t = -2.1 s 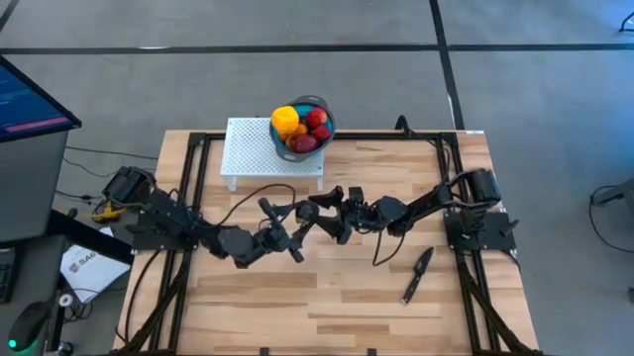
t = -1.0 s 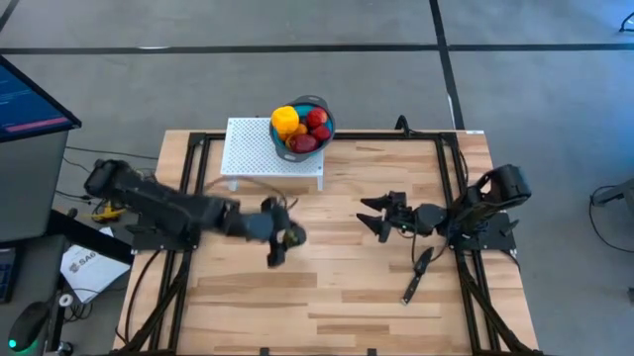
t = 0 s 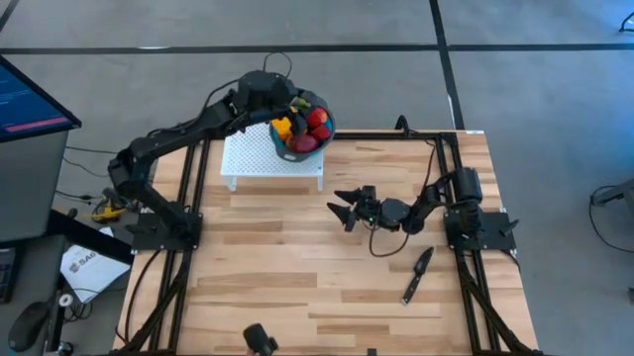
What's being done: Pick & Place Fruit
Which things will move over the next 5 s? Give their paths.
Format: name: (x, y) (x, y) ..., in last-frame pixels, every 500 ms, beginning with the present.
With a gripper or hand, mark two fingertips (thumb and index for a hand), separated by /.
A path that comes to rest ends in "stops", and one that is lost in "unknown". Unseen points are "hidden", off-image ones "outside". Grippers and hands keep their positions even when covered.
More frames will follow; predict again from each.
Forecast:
dark purple mangosteen: (305, 102) (304, 106) (305, 112) (304, 113) (306, 117) stops
robot's left gripper: (304, 92)/(314, 107) (303, 98)/(312, 113) (304, 102)/(314, 117) (305, 103)/(315, 117) (304, 103)/(315, 118) (303, 101)/(316, 119) (305, 130)/(310, 153) (288, 163)/(292, 181) (262, 175)/(265, 189) (252, 182)/(254, 193) (253, 184)/(255, 195)
robot's right gripper: (327, 203)/(334, 193) (327, 204)/(333, 193) (326, 207)/(332, 196) (326, 208)/(332, 197) (326, 208)/(332, 197) (327, 210)/(332, 198) (360, 210)/(360, 197) (379, 197)/(379, 195) (401, 193)/(401, 193) (401, 195)/(401, 195) (386, 208)/(386, 208)

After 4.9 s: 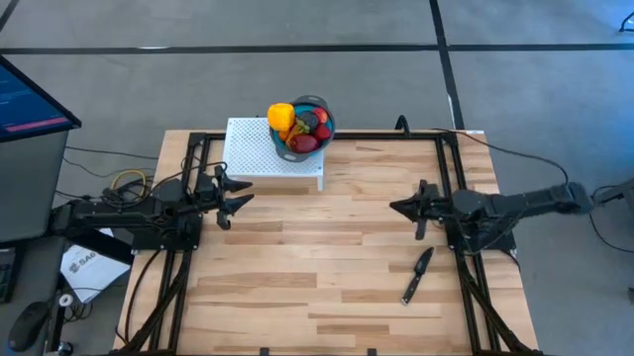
black knife: (417, 275) (417, 275) (417, 275) hidden hidden hidden hidden (320, 227) (303, 210) (301, 205) (302, 204)
robot's left gripper: (253, 185)/(254, 195) (253, 184)/(254, 194) (253, 184)/(254, 194) (253, 184)/(254, 194) (253, 184)/(254, 194) (254, 187)/(255, 196) (258, 188)/(259, 197) (267, 203)/(265, 214) (290, 204)/(286, 221) (311, 198)/(307, 222) (313, 206)/(311, 218)
robot's right gripper: (390, 204)/(390, 204) (390, 246)/(390, 246) (411, 285)/(424, 280) (401, 287)/(414, 286) (393, 276)/(404, 274) (388, 271)/(403, 269) (384, 266)/(389, 265) (320, 234)/(322, 229) (302, 215)/(302, 209) stops

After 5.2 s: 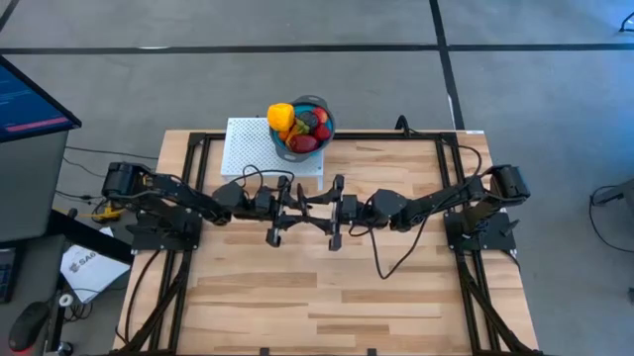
black knife: (302, 204) (308, 195) (258, 166) (240, 127) (243, 128) (248, 139) stops
robot's left gripper: (313, 209)/(312, 215) (313, 201)/(314, 207) (261, 182)/(264, 187) (234, 141)/(239, 144) (236, 152)/(242, 154) (240, 156)/(246, 157) (240, 153)/(249, 155) (235, 151)/(244, 156) (255, 188)/(255, 195) (244, 199)/(244, 200) (246, 207)/(246, 207)
robot's right gripper: (302, 216)/(303, 201) (335, 222)/(338, 201) (347, 221)/(356, 203) (342, 224)/(350, 206) (342, 228)/(350, 210) (342, 228)/(350, 211) (341, 229)/(349, 211) (349, 233)/(357, 215) (348, 220)/(358, 204) (345, 221)/(354, 205) (342, 221)/(351, 206)

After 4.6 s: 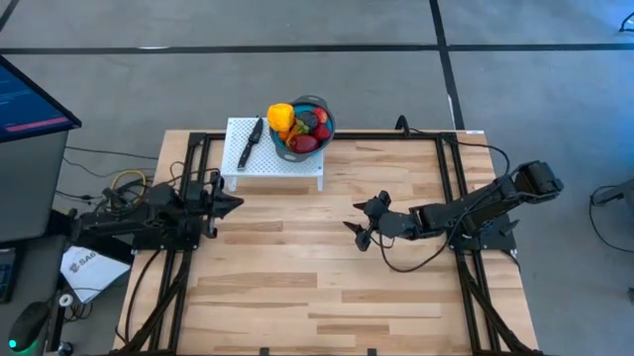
robot's left gripper: (243, 200)/(243, 200) (247, 208)/(247, 208) (247, 208)/(247, 208) (247, 207)/(247, 208) (247, 207)/(247, 208) (247, 207)/(247, 208) (247, 207)/(247, 208) (248, 208)/(248, 209) stops
robot's right gripper: (344, 222)/(353, 206) (342, 221)/(351, 205) (347, 228)/(350, 216) (380, 188)/(380, 185) (382, 191)/(382, 188) (396, 203)/(396, 200) (399, 214)/(398, 212) stops

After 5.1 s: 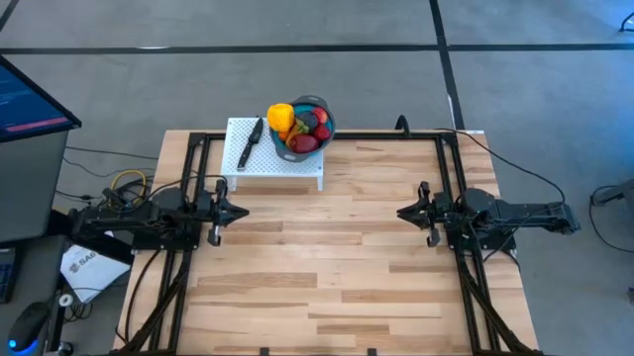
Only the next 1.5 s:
human hand: outside (16, 336)/(10, 306) (30, 332)/(25, 311) (31, 331)/(26, 311)

